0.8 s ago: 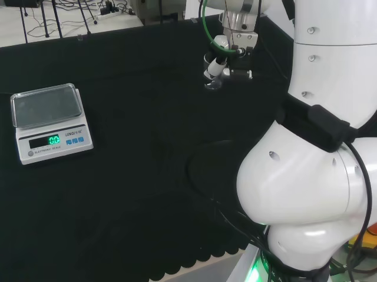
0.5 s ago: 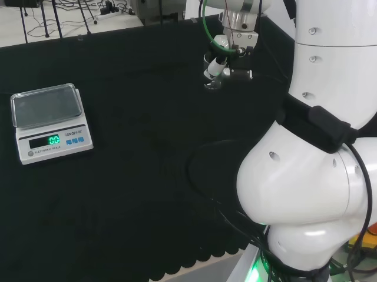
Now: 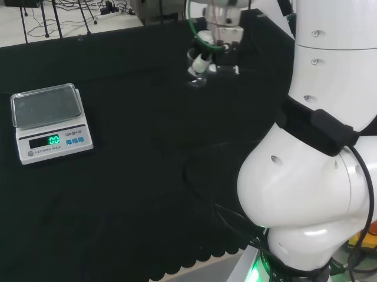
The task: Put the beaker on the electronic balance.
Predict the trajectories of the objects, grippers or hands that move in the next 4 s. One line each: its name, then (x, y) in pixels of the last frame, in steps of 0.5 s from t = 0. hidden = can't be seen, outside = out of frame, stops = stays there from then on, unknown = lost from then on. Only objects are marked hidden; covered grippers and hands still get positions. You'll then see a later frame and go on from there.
clear glass beaker: (197, 67) (153, 63) (103, 59) (73, 63) (64, 76) (56, 89) (51, 97) stops
robot's hand: (192, 70) (147, 67) (96, 61) (66, 65) (41, 86) (39, 98) (42, 101) (40, 96) (30, 82)

